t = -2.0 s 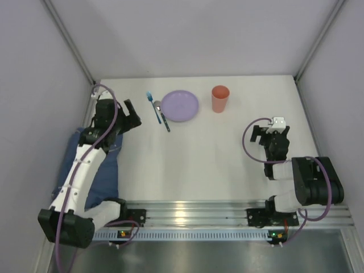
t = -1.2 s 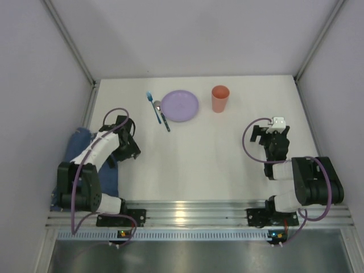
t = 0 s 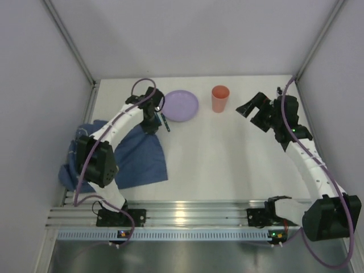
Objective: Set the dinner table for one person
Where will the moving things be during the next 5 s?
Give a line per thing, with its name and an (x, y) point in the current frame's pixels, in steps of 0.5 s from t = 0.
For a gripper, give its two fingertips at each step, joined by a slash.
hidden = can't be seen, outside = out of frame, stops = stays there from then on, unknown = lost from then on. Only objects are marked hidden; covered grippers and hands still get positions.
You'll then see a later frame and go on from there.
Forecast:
blue cloth placemat: (117, 158) (152, 152) (167, 156) (167, 156) (171, 157) stops
purple plate: (180, 106) (180, 106) (180, 106) (180, 106) (180, 106) (180, 106) (180, 106) (181, 103) (185, 95) (185, 88) (176, 123)
green-handled spoon: (162, 115) (162, 115) (162, 115) (162, 115) (162, 115) (162, 115) (162, 115) (164, 114) (171, 107) (175, 104) hidden
robot's left gripper: (153, 134)/(153, 134) (201, 141)/(201, 141) (214, 131)/(233, 124) (132, 144)/(149, 132) (129, 149)/(146, 137) (143, 130)/(160, 121) (159, 111)/(174, 104) (160, 114)/(173, 107) (172, 102)/(172, 102) (169, 91)/(169, 91) (155, 127)/(155, 127)
robot's right gripper: (237, 109)/(251, 120) (244, 117)/(261, 127) (237, 121)/(255, 129) (189, 145)/(189, 145) (199, 167)/(199, 167) (220, 168)/(220, 168) (223, 144)/(234, 144) (237, 147)/(246, 148) (236, 145)/(243, 146) (237, 146)/(243, 146) (229, 125)/(241, 127)

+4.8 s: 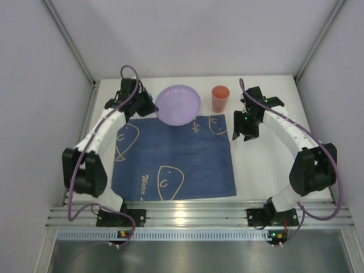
purple plate: (177, 105) (174, 159) (171, 165) stops
orange cup: (220, 98) (220, 98) (220, 98) (222, 94) (217, 118) (216, 130) stops
robot's left gripper: (157, 110)/(157, 110) (153, 161)/(153, 161) (139, 168)/(156, 160) (137, 162)/(154, 155) (139, 159)/(156, 152) (139, 157)/(155, 150) (140, 157)/(156, 150) (141, 153)/(157, 146) (141, 150)/(157, 144) (141, 152)/(158, 146) (138, 152)/(154, 144)
robot's right gripper: (234, 139)/(244, 140) (220, 97)/(232, 99) (227, 98)/(232, 99) (233, 90)/(233, 90) (225, 120)/(225, 120) (223, 128)/(227, 128) (223, 122)/(235, 123) (182, 86)/(202, 83) (173, 103)/(188, 99) (178, 112)/(184, 111) (182, 110)/(183, 110)

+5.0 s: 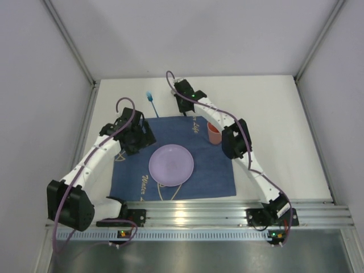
green-handled spoon: (179, 103) (188, 86) (203, 65) (208, 124) (210, 150) (209, 163) (206, 167) (204, 168) stops
robot's left gripper: (139, 151)/(155, 144) (134, 154)/(150, 146) (131, 155)/(148, 146) (136, 152)/(152, 145) (136, 155)/(152, 148) (135, 162)/(150, 154) (136, 165)/(151, 157) (139, 162)/(154, 154) (153, 120)/(167, 114) (144, 103)/(156, 98) (148, 107)/(157, 104)
robot's right gripper: (182, 110)/(183, 110) (187, 101)/(188, 101) (209, 66)/(210, 66) (217, 138)/(218, 138) (213, 155)/(215, 155) (212, 169)/(213, 169) (211, 177)/(212, 177) (200, 176)/(213, 172) (201, 157)/(217, 153) (231, 135)/(248, 134) (230, 139)/(245, 138)

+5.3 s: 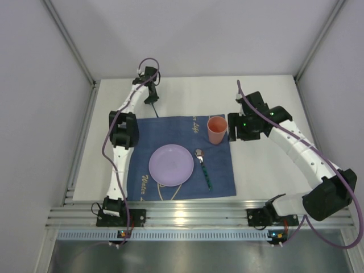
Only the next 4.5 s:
blue fork: (154, 107) (148, 109) (139, 114) (141, 166) (143, 169) stops
robot's left gripper: (149, 104)/(152, 103) (153, 103)/(153, 103) (138, 102)/(138, 102) (142, 155)/(142, 155) (132, 158)/(145, 157) (114, 133)/(130, 130) (118, 150)/(135, 148) (116, 137)/(133, 134) (118, 133)/(136, 131) (118, 133)/(136, 131)
robot's right gripper: (230, 140)/(244, 139) (234, 143)/(247, 142) (230, 140)/(250, 138) (229, 139)/(250, 137) (233, 141)/(254, 140) (230, 128)/(250, 127) (236, 140)/(254, 140) (238, 142)/(257, 141) (224, 141)/(243, 140) (214, 162)/(230, 153)

